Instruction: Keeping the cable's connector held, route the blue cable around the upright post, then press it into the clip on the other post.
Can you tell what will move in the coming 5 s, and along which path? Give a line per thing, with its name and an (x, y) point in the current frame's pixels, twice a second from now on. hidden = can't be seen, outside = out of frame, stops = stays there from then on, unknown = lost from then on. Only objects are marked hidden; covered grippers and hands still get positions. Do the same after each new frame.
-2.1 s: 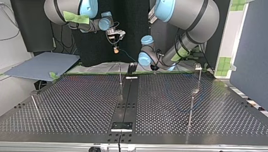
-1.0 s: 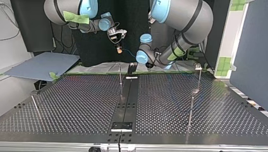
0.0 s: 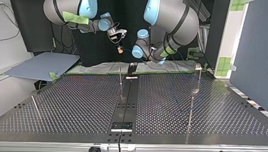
robot's left gripper: (147, 62) (142, 56) (140, 55) (136, 54) (133, 53) (133, 53) (134, 57) (135, 58) (136, 58) (133, 58) (131, 56)
robot's right gripper: (121, 50) (121, 50) (119, 50) (118, 50) (118, 51) (118, 51) (118, 51) (118, 51) (118, 51) (116, 52) (114, 52)

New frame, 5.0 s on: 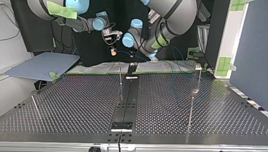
blue cable with connector: (173, 75) (173, 74) (173, 75) (173, 75) (171, 76) (170, 76) (169, 76) (168, 77) (167, 78) (166, 79) (165, 80)
robot's left gripper: (131, 56) (127, 55) (125, 57) (125, 59) (125, 63) (125, 64) (127, 63) (127, 65) (125, 70) stops
robot's right gripper: (114, 52) (112, 53) (110, 56) (108, 57) (105, 59) (104, 60) (102, 61) (101, 63) (102, 65) (101, 68) (100, 70)

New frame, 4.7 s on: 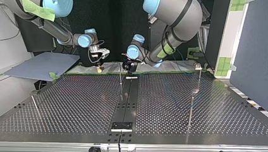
robot's left gripper: (124, 71) (125, 71) (126, 74) (128, 76) (128, 77) (129, 81) (130, 79) (129, 78) (130, 77) (129, 75) (127, 72)
robot's right gripper: (100, 69) (99, 70) (99, 72) (97, 75) (97, 78) (95, 79) stops

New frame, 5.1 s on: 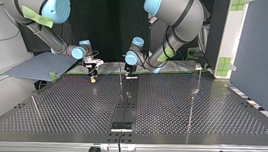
robot's left gripper: (126, 72) (126, 71) (125, 65) (121, 64) (121, 63) (121, 63) (123, 64) (130, 62) (134, 57) (140, 49) (144, 44)

